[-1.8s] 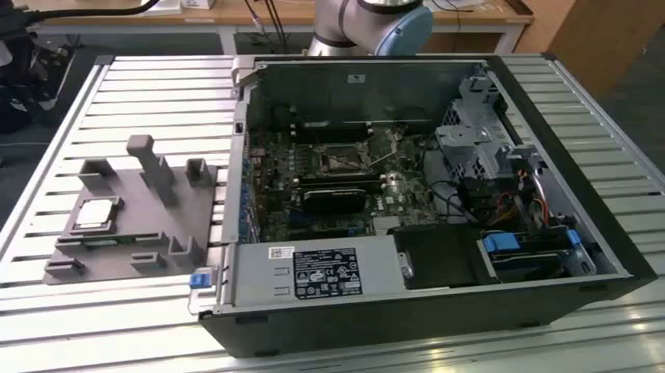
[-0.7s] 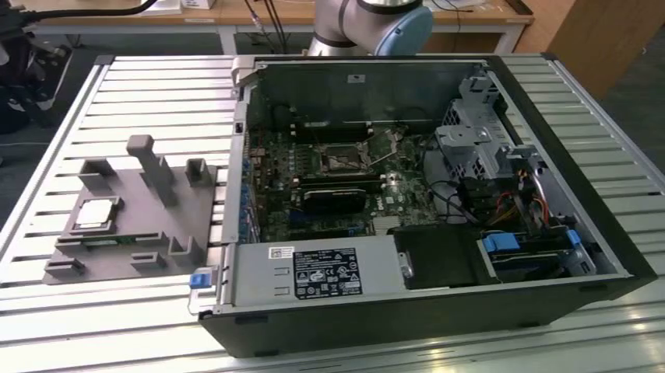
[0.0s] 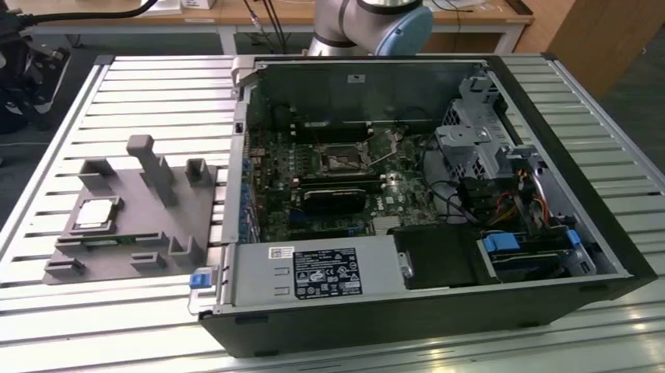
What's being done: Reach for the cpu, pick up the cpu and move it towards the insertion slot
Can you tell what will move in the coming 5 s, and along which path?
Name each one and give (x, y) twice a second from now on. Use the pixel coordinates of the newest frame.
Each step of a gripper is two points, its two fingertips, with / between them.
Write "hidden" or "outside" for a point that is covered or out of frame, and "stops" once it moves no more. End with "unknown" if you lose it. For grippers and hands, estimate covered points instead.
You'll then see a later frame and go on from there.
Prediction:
gripper: (50, 126)/(49, 126) (49, 128)/(48, 128) (50, 131)/(46, 131) (61, 136)/(41, 136) (70, 141)/(35, 143) (78, 145)/(29, 148) (76, 150)/(28, 153) (77, 156)/(30, 158) (78, 162)/(31, 165) (81, 168)/(30, 171) (85, 173)/(34, 176)

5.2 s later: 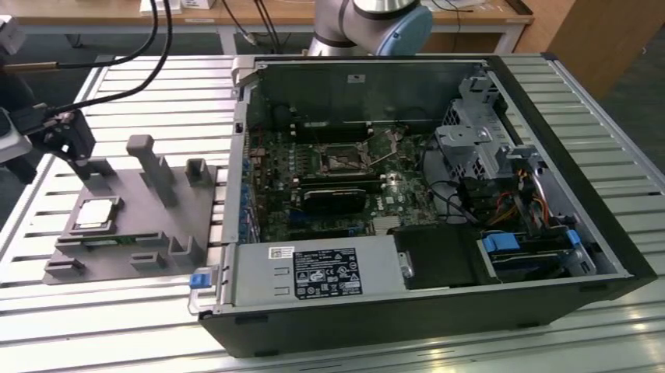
gripper: (86, 175)/(35, 178) (89, 180)/(39, 183) (92, 184)/(43, 187) (96, 187)/(48, 190) (99, 191)/(52, 194) (102, 195)/(55, 198) (105, 199)/(59, 202) (107, 203)/(62, 206) (110, 205)/(65, 209) stops

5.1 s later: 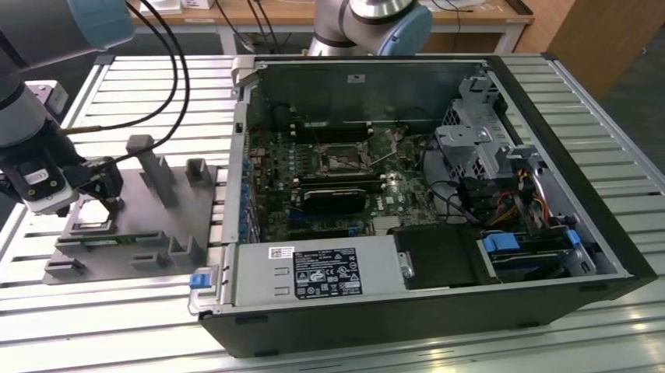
gripper: (113, 209)/(69, 212) (115, 209)/(72, 212) (117, 210)/(74, 213) (118, 213)/(76, 215) (119, 214)/(77, 216) (114, 214)/(81, 216) (114, 214)/(81, 216) (113, 214)/(82, 216) (113, 214)/(82, 216) (111, 212)/(80, 214) (109, 210)/(78, 212)

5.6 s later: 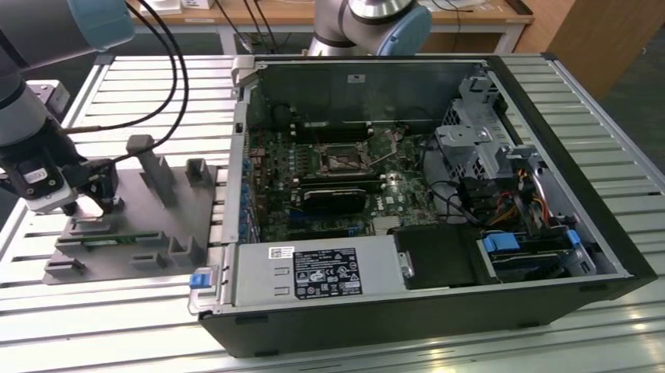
silver square CPU: (89, 206) (87, 204) (85, 201) (83, 199) (81, 196) (79, 195) (78, 193) (77, 192) (76, 191) stops
gripper: (108, 209)/(77, 211) (107, 207)/(75, 209) (105, 204)/(73, 206) (103, 202)/(70, 203) (101, 200)/(69, 202) (100, 198)/(67, 200) (98, 196)/(65, 198) (98, 195)/(65, 197) (97, 194)/(63, 196) stops

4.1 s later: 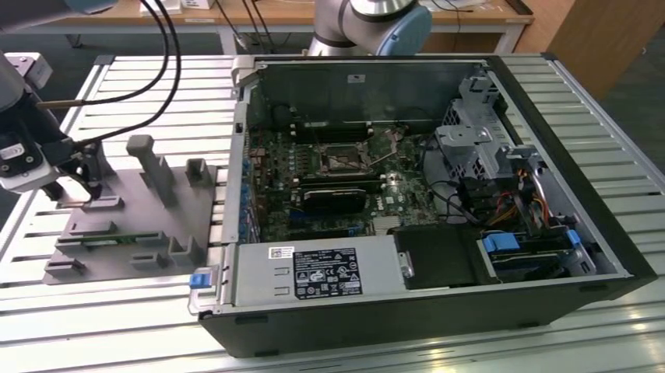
silver square CPU: (76, 191) (74, 189) (72, 188) (71, 186) (70, 186) (70, 185) (69, 185) (68, 184) (67, 183) stops
gripper: (97, 194)/(63, 195) (95, 192)/(62, 194) (94, 191)/(60, 192) (93, 190)/(59, 191) (93, 189)/(59, 191) (92, 188)/(58, 190) (91, 187)/(57, 189) (91, 187)/(56, 188) (90, 185)/(55, 187) stops

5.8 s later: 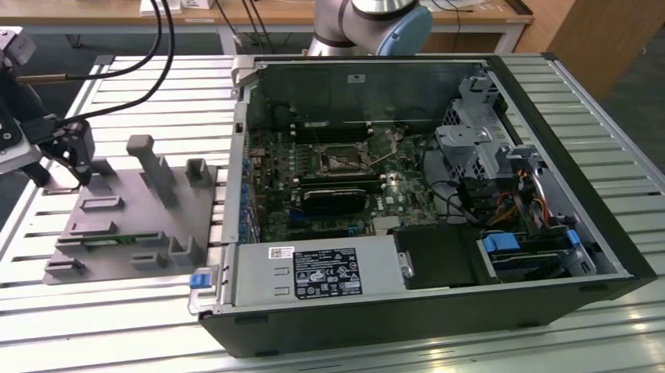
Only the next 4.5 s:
silver square CPU: (62, 177) (60, 176) (58, 174) (55, 171) (52, 168) (50, 165) (46, 161) (41, 157) (37, 152) (33, 148)
gripper: (85, 180)/(50, 182) (84, 178)/(48, 180) (82, 176)/(46, 178) (80, 174)/(44, 176) (78, 171)/(41, 173) (75, 167)/(37, 169) (71, 163)/(33, 165) (67, 159)/(29, 160) (63, 154)/(25, 155) (59, 149)/(20, 150)

